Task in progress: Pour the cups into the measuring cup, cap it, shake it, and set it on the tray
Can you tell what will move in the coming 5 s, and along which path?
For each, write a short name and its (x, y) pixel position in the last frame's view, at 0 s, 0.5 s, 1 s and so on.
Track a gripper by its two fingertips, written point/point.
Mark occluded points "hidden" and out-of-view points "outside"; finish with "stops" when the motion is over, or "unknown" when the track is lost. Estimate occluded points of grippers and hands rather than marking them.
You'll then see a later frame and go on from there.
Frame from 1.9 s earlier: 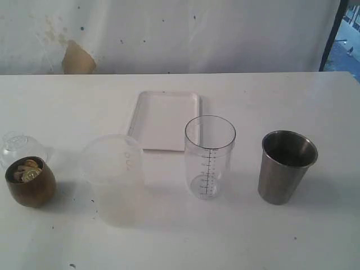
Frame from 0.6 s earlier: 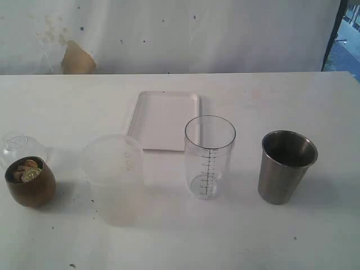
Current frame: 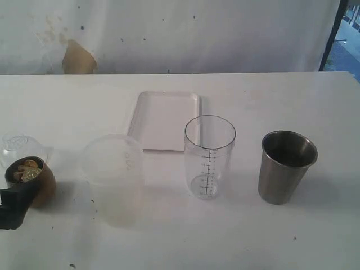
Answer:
brown wooden cup: (31, 182) (31, 182) (31, 182) (31, 180) (33, 177) (36, 175) (38, 160) (39, 125) (54, 72) (105, 67) (165, 74)
gold coins and brown pieces: (28, 172) (28, 172) (28, 172) (28, 171) (29, 168) (32, 166) (34, 152) (35, 116) (49, 62) (103, 57) (166, 65)
robot's left gripper: outside/(43, 176) (19, 180)/(66, 187) (28, 177)/(73, 182) (30, 171)/(74, 174) (33, 170)/(76, 172) (51, 172)/(81, 178) (49, 159)/(80, 164) (52, 115)/(82, 119) (60, 62)/(88, 63) (140, 16)/(172, 26) (181, 55)/(208, 71)

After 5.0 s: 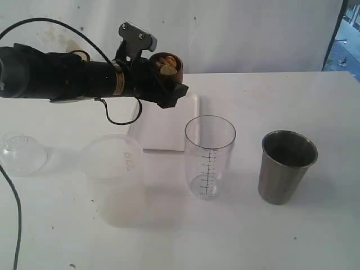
brown wooden cup: (165, 74) (176, 79) (187, 84) (196, 88) (195, 84) (194, 75) (194, 79) (196, 85) stops
gold coins and brown pieces: (166, 65) (178, 72) (189, 79) (199, 84) (198, 81) (197, 73) (197, 79) (201, 85) (198, 90) (198, 91) (202, 89)
robot's left gripper: (181, 55)/(208, 71) (200, 58)/(227, 80) (211, 54)/(233, 85) (219, 60)/(236, 95) (219, 52)/(235, 89) (219, 40)/(232, 82) (221, 42)/(230, 87) (229, 44)/(232, 92) (227, 46)/(225, 94) (229, 43)/(225, 91) (234, 38)/(228, 88)

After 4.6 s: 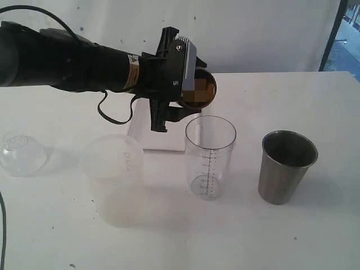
brown wooden cup: (195, 88) (196, 86) (204, 85) (205, 85) (203, 85) (204, 86) (207, 88) (209, 90) (209, 91) (206, 94) (205, 100)
gold coins and brown pieces: (199, 91) (202, 89) (208, 163) (208, 181) stops
robot's left gripper: (230, 42)/(225, 91) (235, 37)/(227, 87) (237, 32)/(232, 82) (241, 32)/(231, 82) (243, 33)/(230, 81) (245, 34)/(231, 82) (251, 37)/(233, 84) (255, 39)/(233, 84) (253, 39)/(230, 83) (251, 49)/(226, 91) (250, 54)/(225, 94)

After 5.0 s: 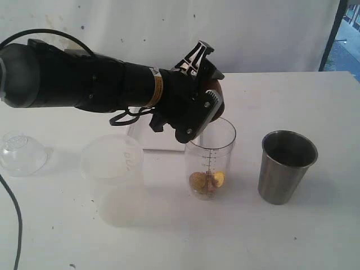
brown wooden cup: (205, 100) (208, 91) (207, 91) (209, 90) (210, 90) (210, 90) (211, 90) (212, 89) (221, 86) (252, 69) (218, 70)
robot's left gripper: (250, 54)/(225, 94) (254, 42)/(227, 82) (255, 45)/(224, 82) (252, 46)/(220, 82) (256, 48)/(223, 83) (260, 51)/(222, 82) (260, 48)/(218, 75) (260, 49)/(216, 77) (262, 48)/(227, 87) outside/(287, 62) (266, 18)/(232, 64)

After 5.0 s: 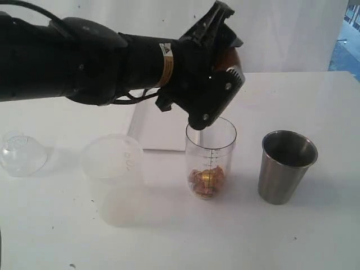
brown wooden cup: (219, 69) (202, 95) (210, 97) (216, 98) (214, 102) (214, 102) (228, 104) (201, 69) (148, 43) (76, 48) (35, 61)
robot's left gripper: (270, 12)/(237, 61) (249, 50)/(216, 89) (275, 45)/(235, 83) (264, 56)/(227, 91) (262, 60)/(223, 92) (275, 67)/(227, 89) (264, 53)/(237, 99) (241, 11)/(255, 70) (155, 0)/(190, 27) (69, 24)/(111, 37) (22, 60)/(61, 63)

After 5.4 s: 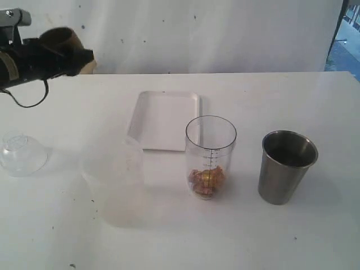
brown wooden cup: (62, 49) (49, 74) (80, 99) (82, 113) (82, 117) (83, 121) stops
robot's left gripper: (71, 35)/(100, 34) (51, 61)/(84, 61) (91, 92)/(119, 93) (92, 101)/(120, 106) (92, 106)/(120, 111) (91, 105)/(124, 112) (90, 104)/(126, 111) (80, 73)/(120, 81) (45, 68)/(48, 68) (11, 102)/(11, 102) (10, 123)/(44, 128)

